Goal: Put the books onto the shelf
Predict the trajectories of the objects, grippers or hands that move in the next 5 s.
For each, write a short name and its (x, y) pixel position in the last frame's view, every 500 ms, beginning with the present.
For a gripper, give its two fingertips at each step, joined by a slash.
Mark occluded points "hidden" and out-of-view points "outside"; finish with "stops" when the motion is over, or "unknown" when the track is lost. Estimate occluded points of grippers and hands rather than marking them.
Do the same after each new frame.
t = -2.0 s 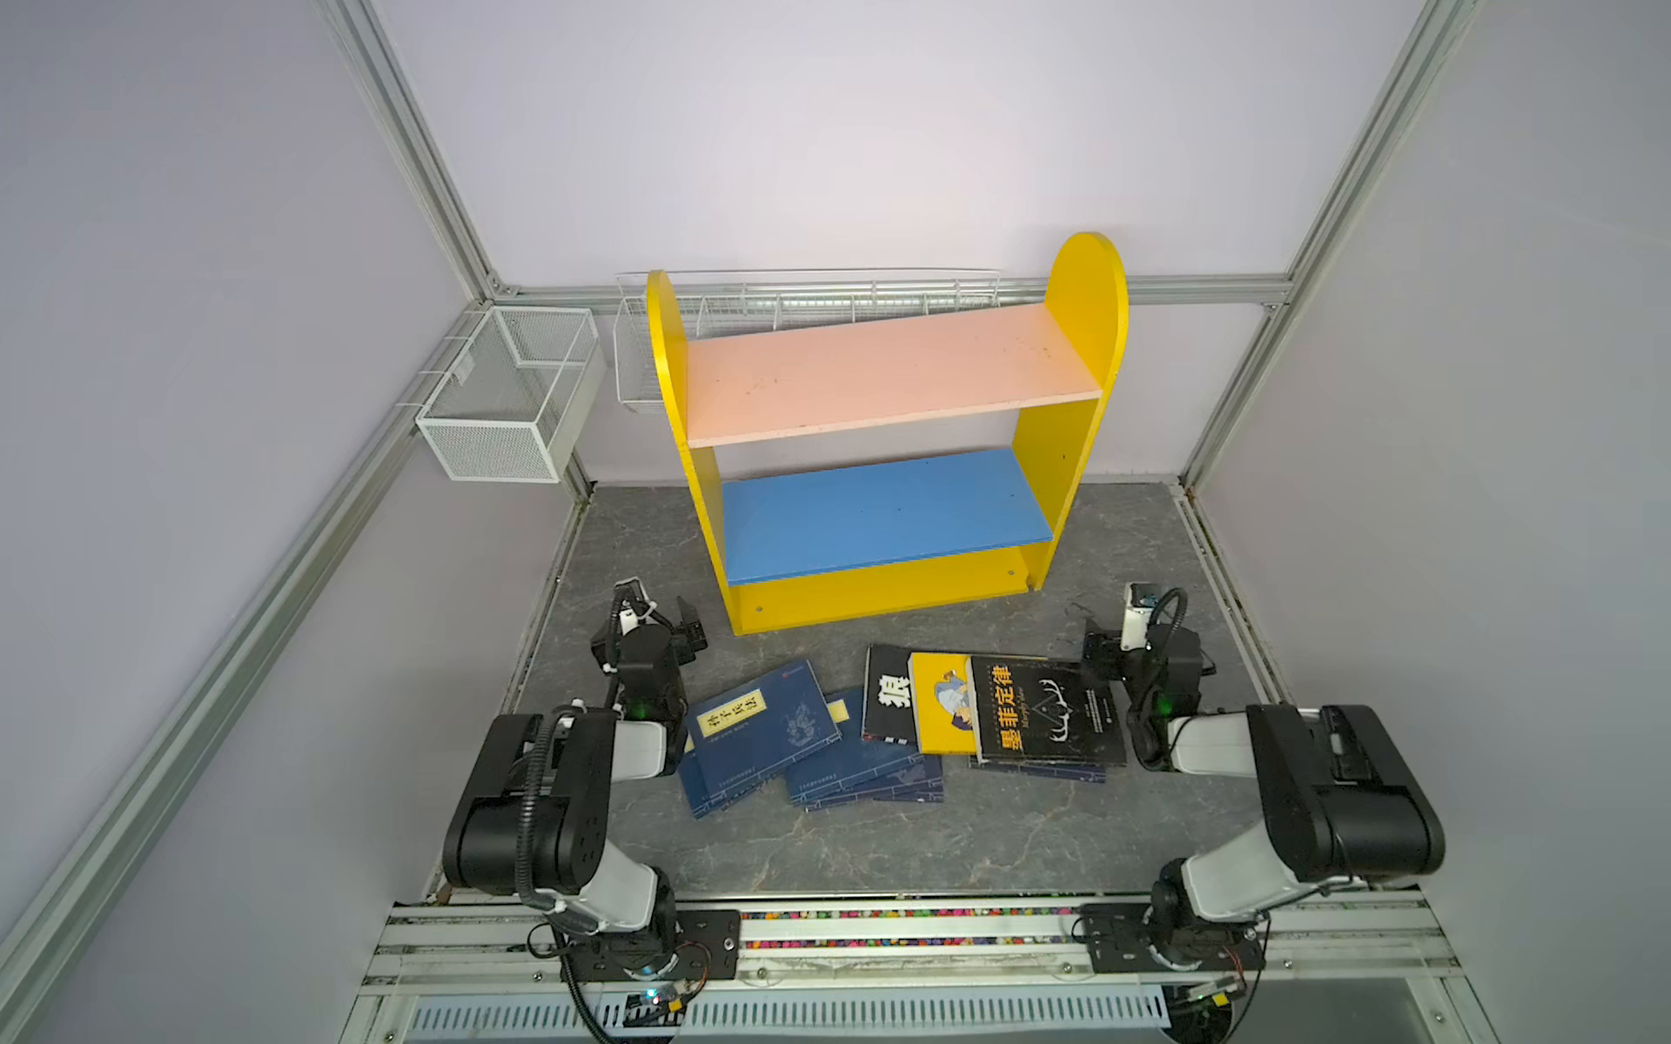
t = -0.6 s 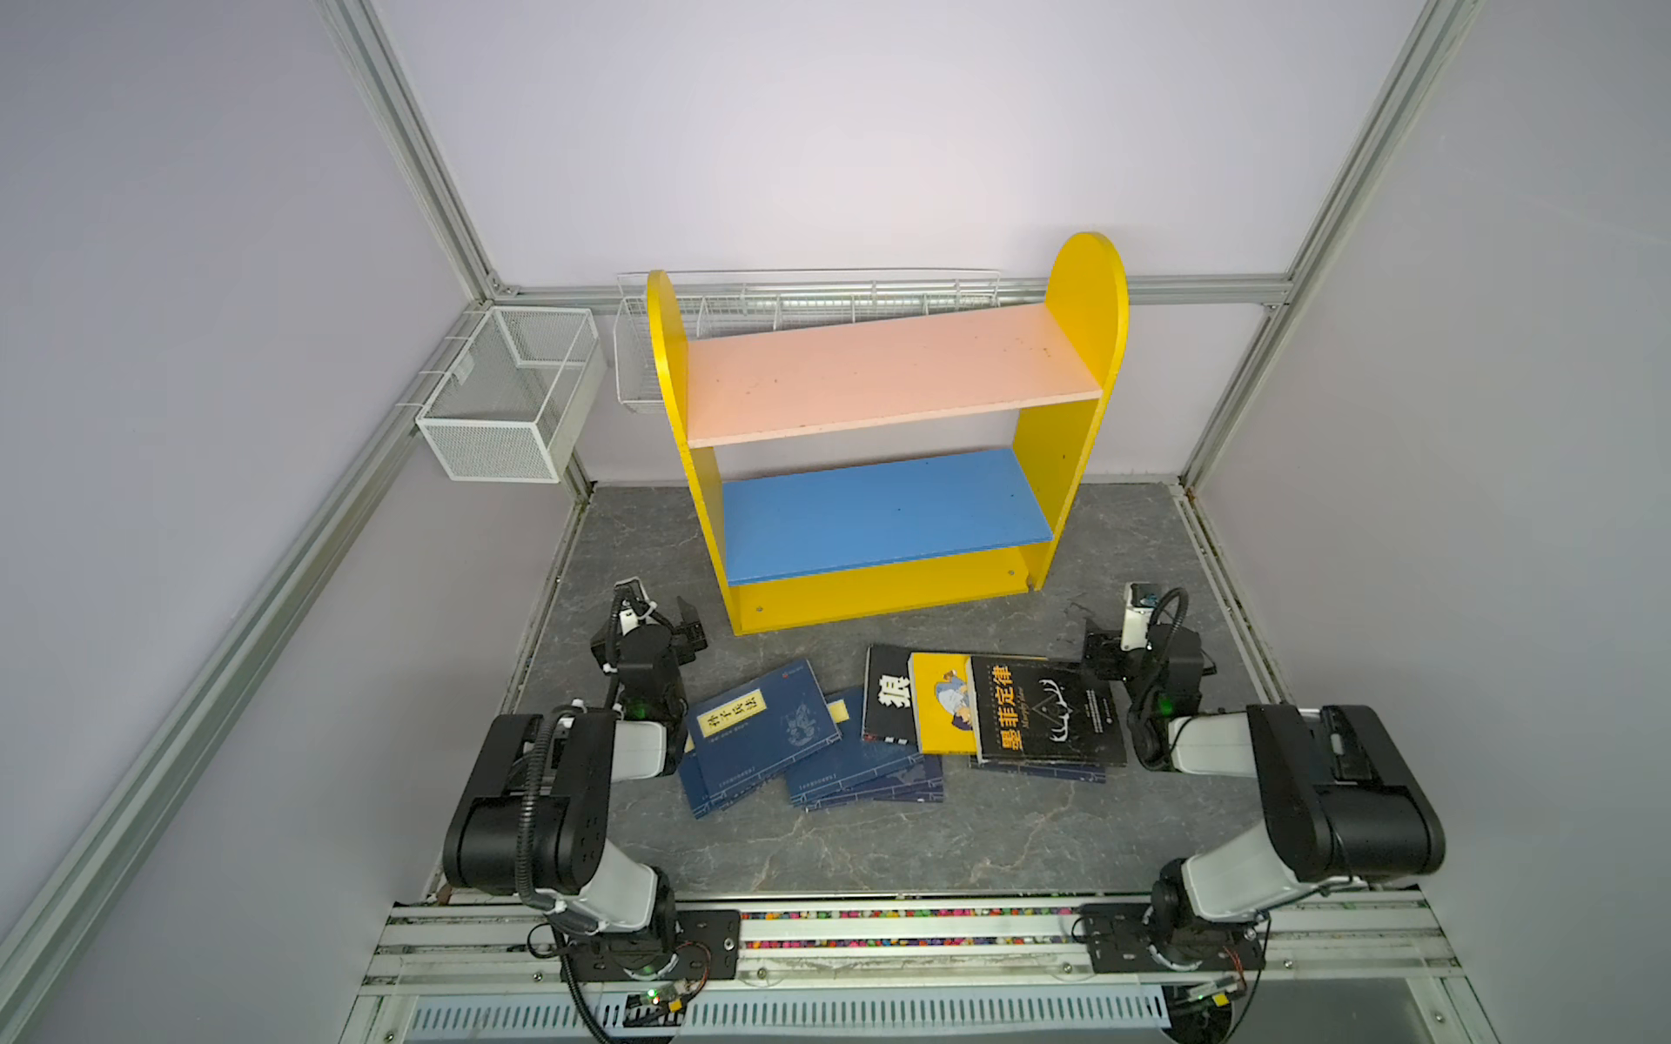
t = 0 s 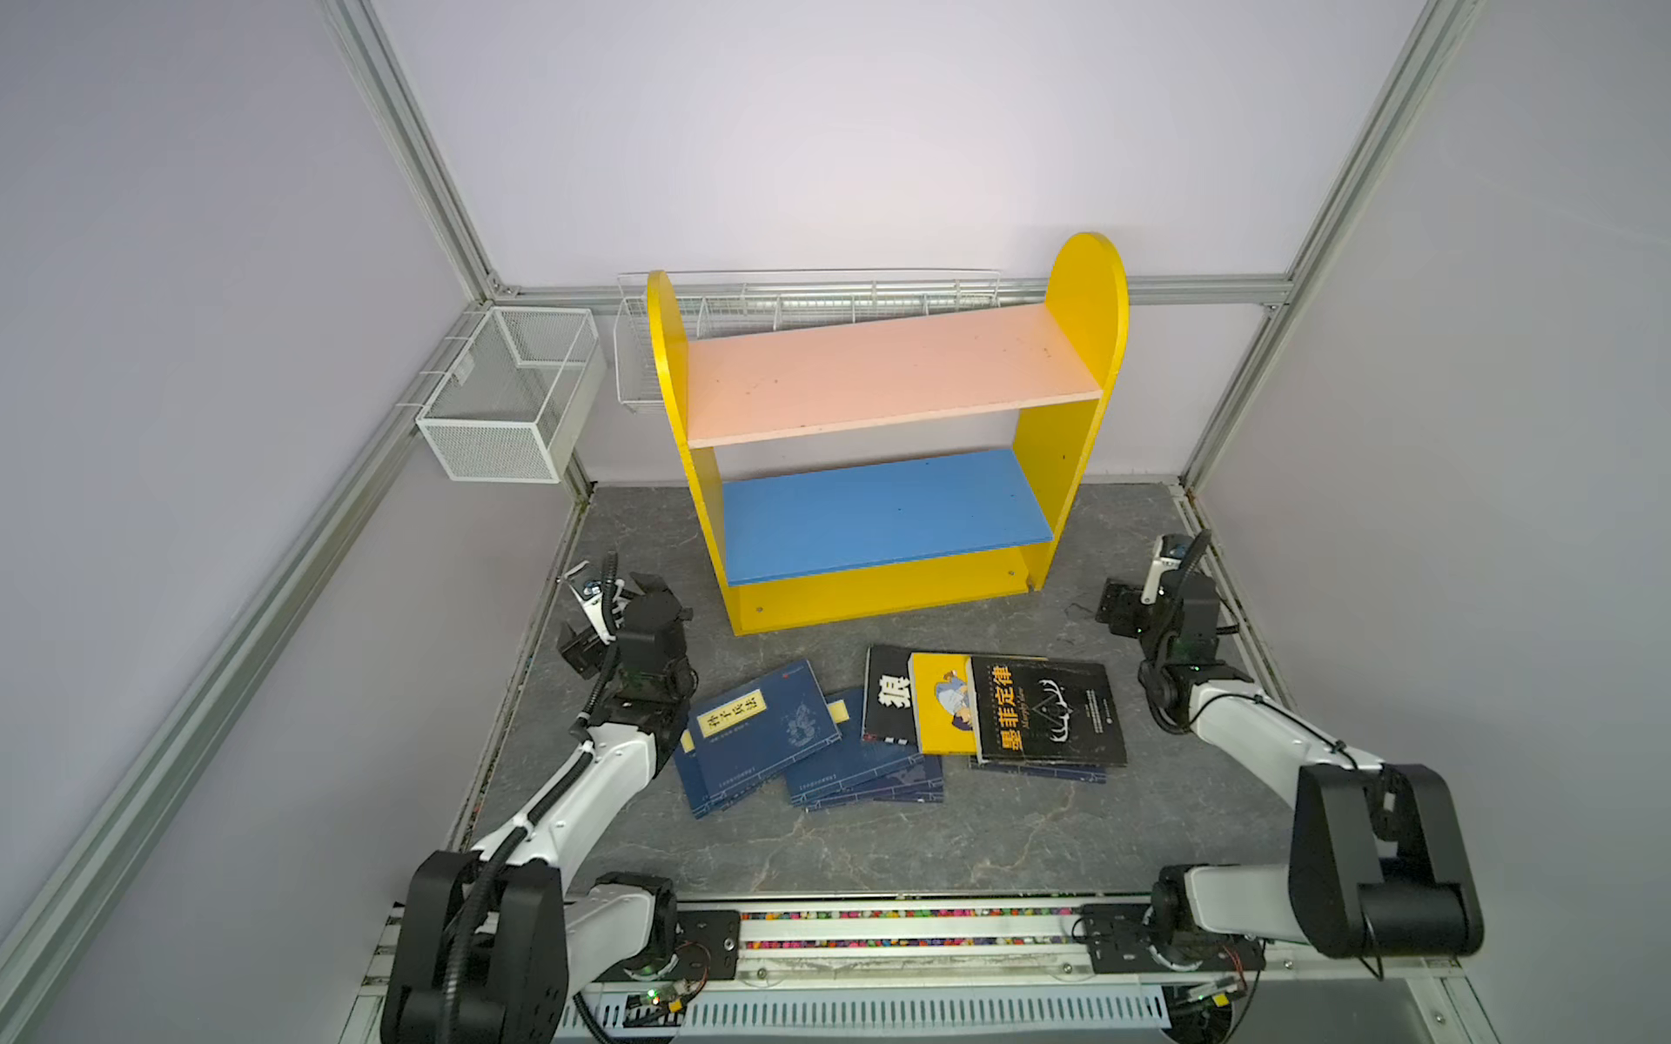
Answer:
black book with orange title: (1050, 710) (1050, 710) (1047, 710) (1037, 705) (1014, 684) (1010, 668) (1013, 666) (1036, 677) (1060, 696) (1065, 689) (1068, 684)
robot's left gripper: (568, 623)/(633, 578) (753, 626)/(826, 616) (919, 680)/(970, 722) (946, 700)/(984, 737) (945, 699)/(970, 722) (943, 694)/(967, 714) (951, 695)/(974, 713) (972, 686)/(993, 702) (988, 693)/(1007, 709) (996, 694)/(1014, 710) (986, 606)/(1012, 624)
robot's right gripper: (1110, 581)/(1169, 592) (1090, 678)/(1143, 713) (1078, 712)/(1128, 747) (1062, 711)/(1107, 740) (1054, 677)/(1091, 698) (1057, 627)/(1083, 647) (1062, 604)/(1084, 624) (1081, 684)/(1115, 720) (1096, 725)/(1135, 771) (1091, 705)/(1114, 751) (1091, 691)/(1117, 735)

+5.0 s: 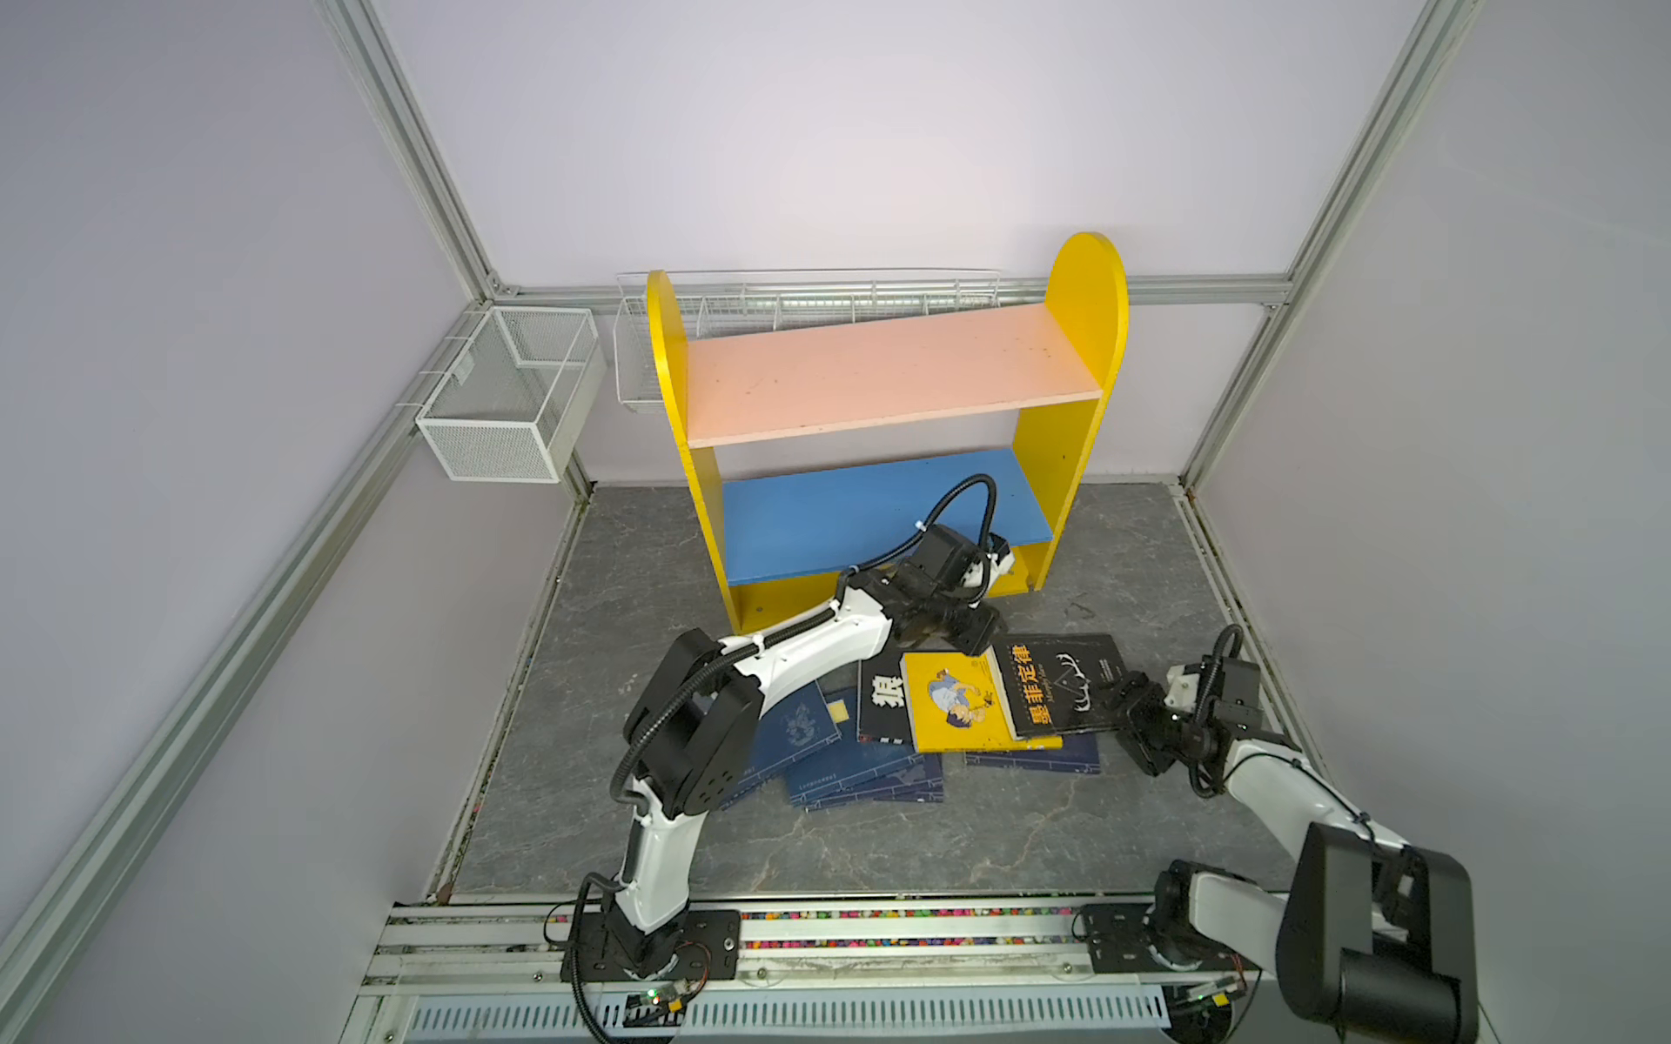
black book with orange title: (1068, 684) (1070, 681) (1075, 669) (1073, 647) (1053, 619) (970, 550) (967, 490) (963, 504) stops
robot's left gripper: (983, 617)/(1008, 635) (1011, 640)/(1032, 656) (1013, 652)/(1028, 665) (1012, 651)/(1026, 664) (900, 581)/(931, 586) (774, 621)/(811, 609) (767, 617)/(805, 603) (766, 617)/(805, 604) (849, 564)/(881, 560) (859, 541)/(875, 538) (878, 516)/(893, 514)
robot's right gripper: (1092, 693)/(1117, 736) (1088, 686)/(1112, 726) (1090, 674)/(1105, 697) (1080, 674)/(1083, 679) (1067, 640)/(1071, 643) (968, 564)/(973, 567) (960, 507)/(963, 512) (952, 497)/(965, 539) (1005, 538)/(1030, 580) (1133, 577)/(1172, 615) (1120, 612)/(1165, 649)

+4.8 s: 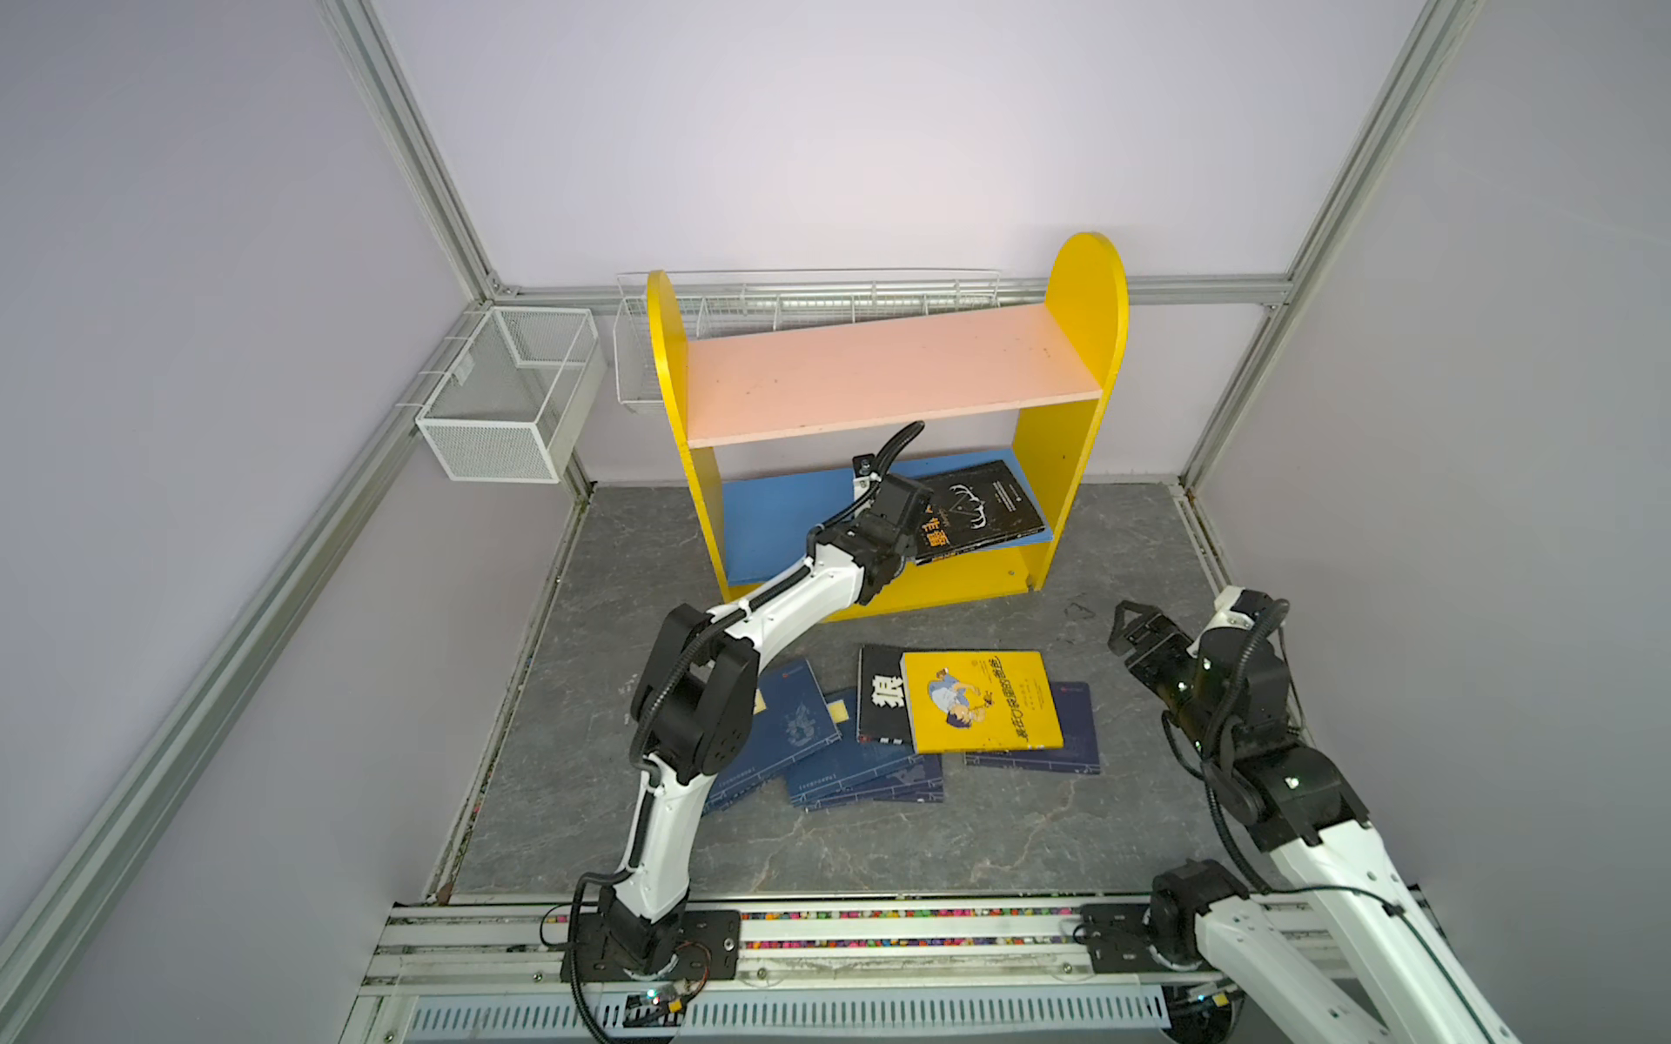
yellow book: (982, 702) (982, 702) (982, 702) (982, 702) (982, 702) (978, 695) (975, 690) (965, 689) (962, 675) (977, 650) (992, 574)
robot's left gripper: (871, 525)/(886, 523) (886, 500)/(901, 499) (871, 503)/(897, 502) (914, 596)/(948, 606) (968, 629)/(998, 645) (973, 662)/(998, 678) (977, 677)/(997, 693) (981, 681)/(999, 696) (960, 672)/(986, 688) (911, 630)/(944, 640) (884, 623)/(911, 624)
robot's right gripper: (1122, 605)/(1166, 643) (1110, 626)/(1158, 662) (1061, 650)/(1111, 672) (1015, 727)/(1057, 737) (1006, 749)/(1048, 762) (1004, 717)/(1043, 735) (1009, 666)/(1036, 686) (1000, 666)/(1013, 678) (994, 663)/(998, 665) (1017, 628)/(1020, 629) (1034, 562)/(1038, 563)

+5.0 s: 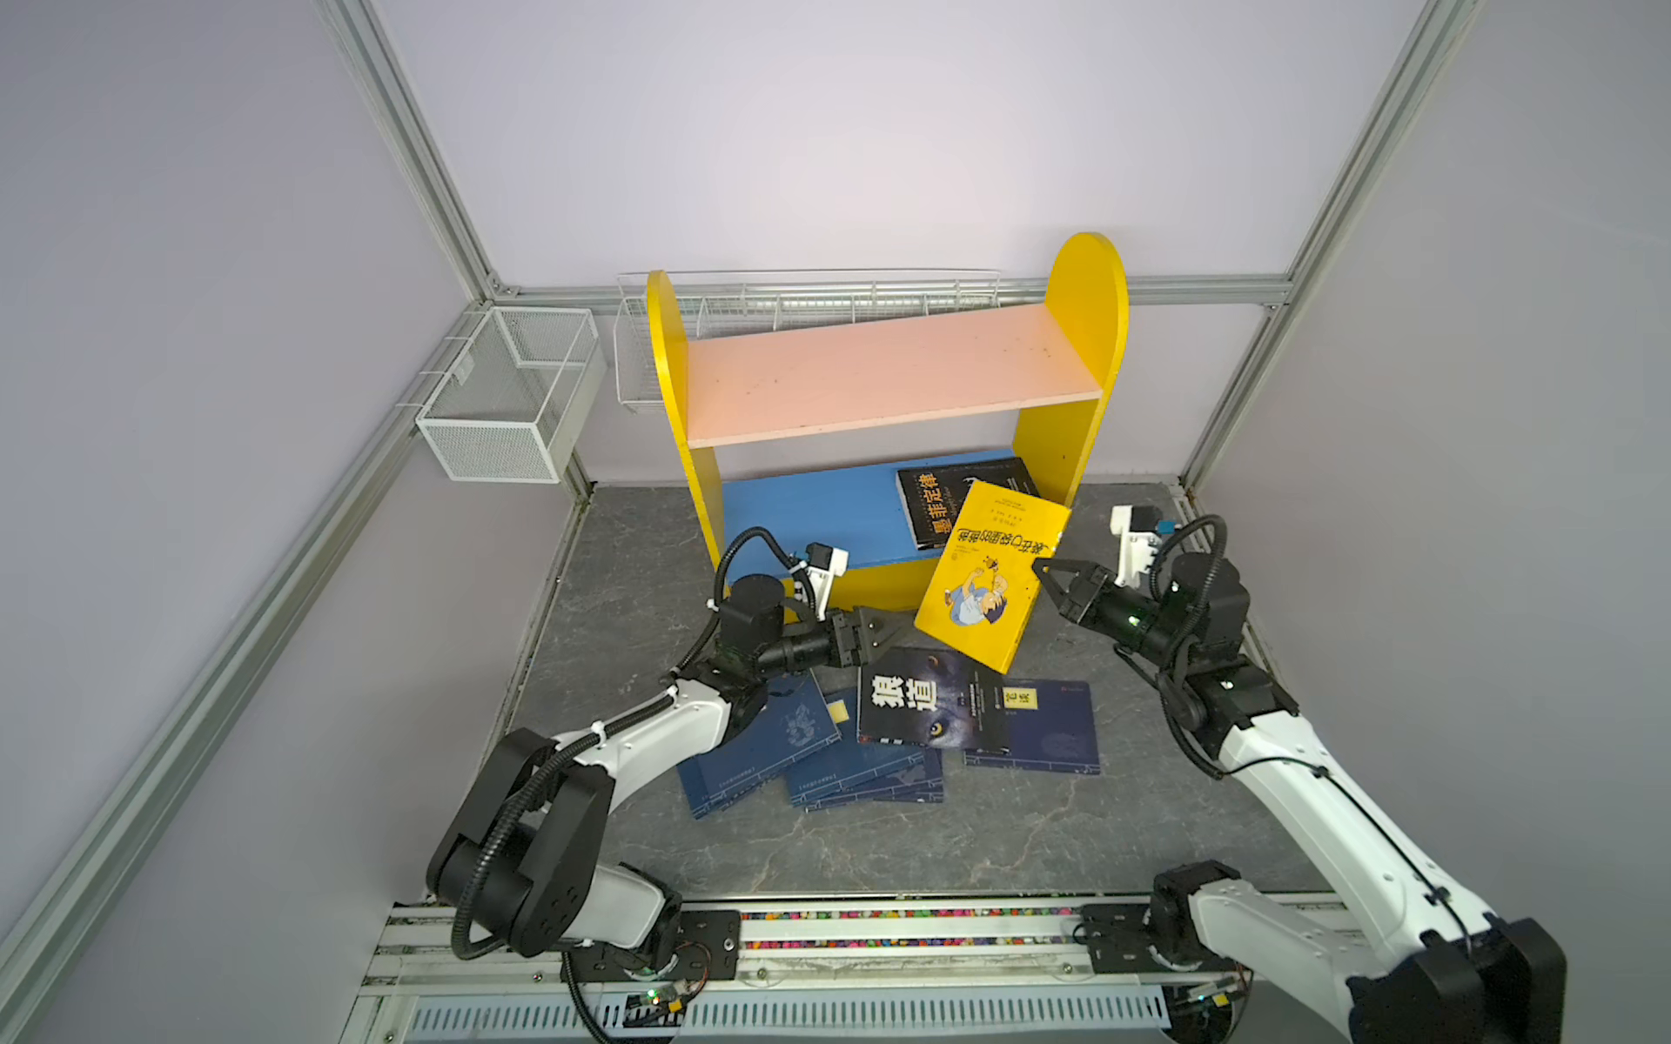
yellow book: (992, 574) (995, 519) (982, 500) (979, 509) (979, 512) (974, 515) (970, 500) (975, 482) (977, 485) stops
robot's left gripper: (884, 623)/(911, 624) (928, 611)/(951, 616) (953, 593)/(971, 596) (937, 560)/(944, 559) (939, 558)/(942, 558) (944, 565)/(947, 564) (845, 541)/(879, 531) (811, 581)/(850, 566) (815, 590)/(854, 576) (831, 577)/(870, 563) (873, 519)/(911, 509)
robot's right gripper: (1034, 562)/(1038, 563) (1036, 516)/(1039, 519) (1020, 502)/(1022, 505) (1021, 531)/(1023, 533) (994, 552)/(1008, 564) (991, 553)/(994, 556) (972, 525)/(975, 528) (973, 504)/(976, 508) (971, 503)/(974, 509) (974, 494)/(991, 532) (1005, 526)/(1017, 537)

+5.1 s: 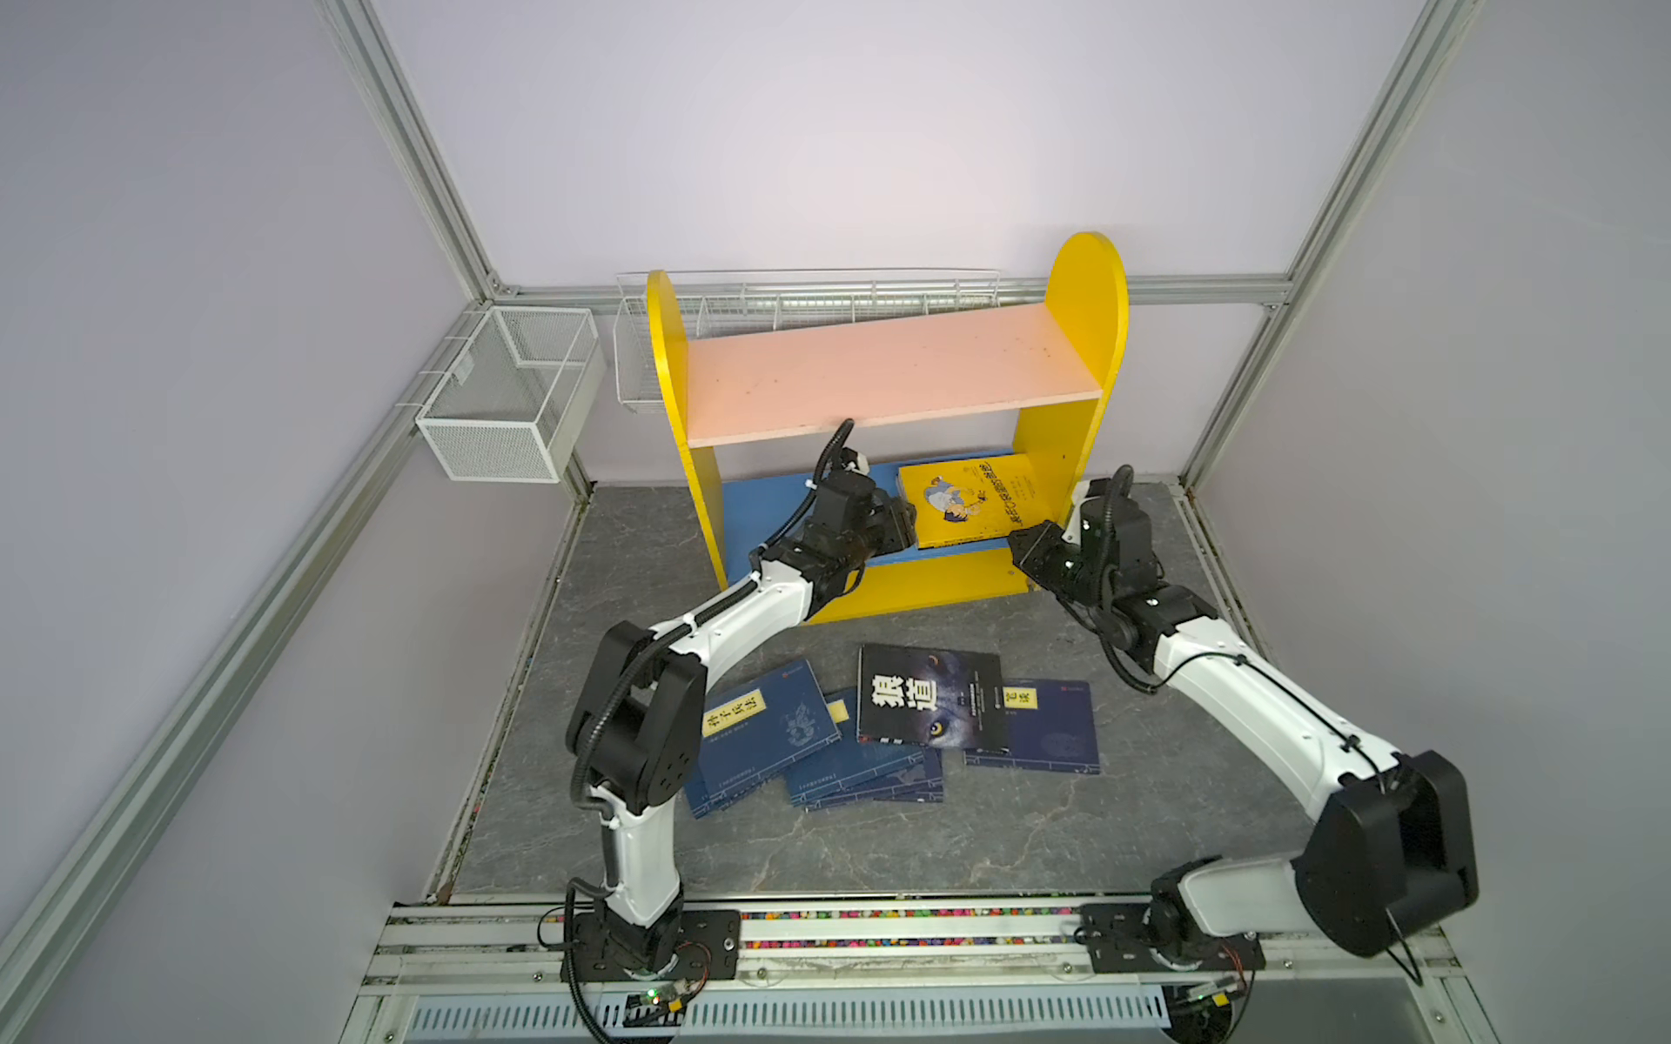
dark wolf book with white title: (932, 697) (932, 697) (932, 697) (932, 697) (932, 697) (932, 697) (932, 696) (932, 695) (932, 695) (930, 684) (925, 658)
robot's left gripper: (879, 519)/(916, 510) (891, 509)/(924, 502) (897, 497)/(930, 490) (905, 493)/(936, 485) (907, 491)/(935, 483) (907, 488)/(939, 479) (887, 514)/(935, 509) (829, 658)/(877, 663) (857, 692)/(882, 698) stops
robot's right gripper: (1009, 535)/(1016, 541) (968, 563)/(971, 565) (961, 553)/(963, 554) (964, 538)/(966, 539) (1001, 552)/(1003, 553) (1080, 557)/(1085, 560) (989, 665)/(1032, 667) (982, 731)/(1018, 734) (967, 715)/(998, 718) (982, 689)/(995, 694) (987, 654)/(991, 656)

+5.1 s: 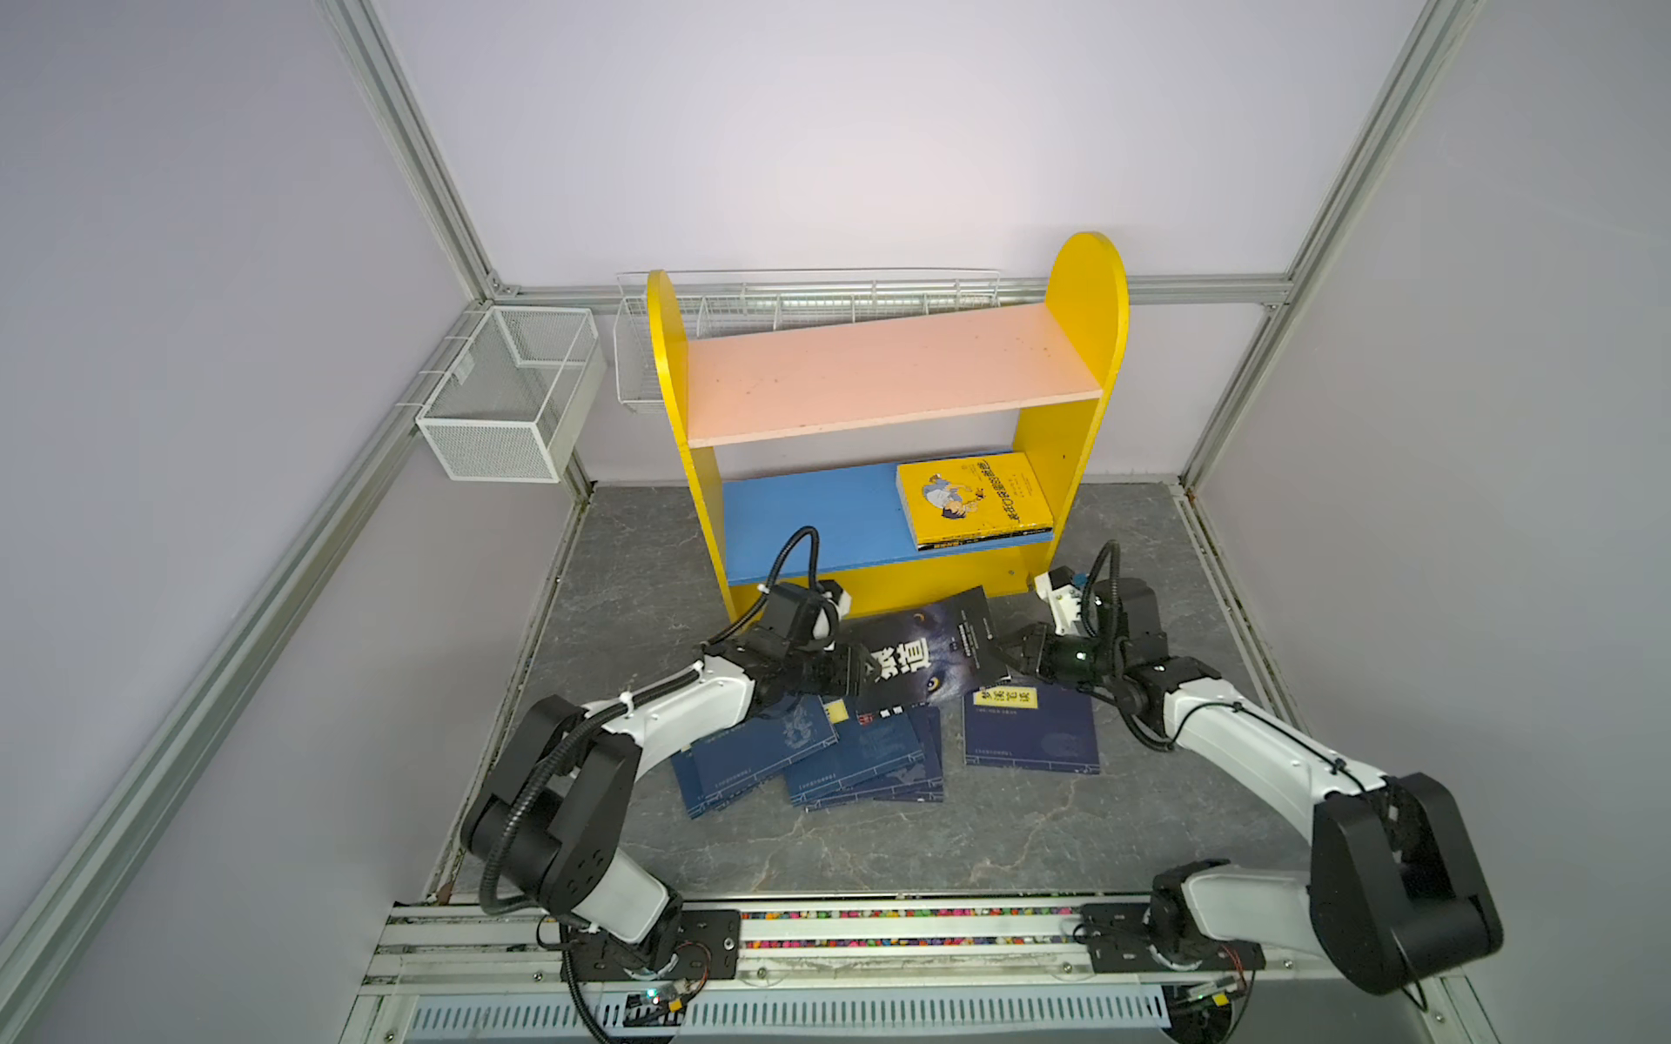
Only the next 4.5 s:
dark wolf book with white title: (924, 652) (950, 616) (956, 600) (960, 597) (966, 592) (943, 533) (945, 514) stops
robot's left gripper: (848, 669)/(879, 670) (855, 650)/(887, 644) (891, 665)/(910, 658) (900, 649)/(913, 645) (914, 632)/(918, 631) (907, 583)/(911, 582) (918, 572)/(922, 571) (918, 572)/(930, 567) (902, 556)/(912, 551) (898, 555)/(902, 554)
robot's right gripper: (989, 647)/(993, 648) (1019, 616)/(1021, 618) (1024, 605)/(1026, 608) (1026, 604)/(1028, 606) (1031, 613)/(1041, 621) (997, 616)/(1014, 628) (987, 554)/(995, 569) (998, 532)/(998, 535) stops

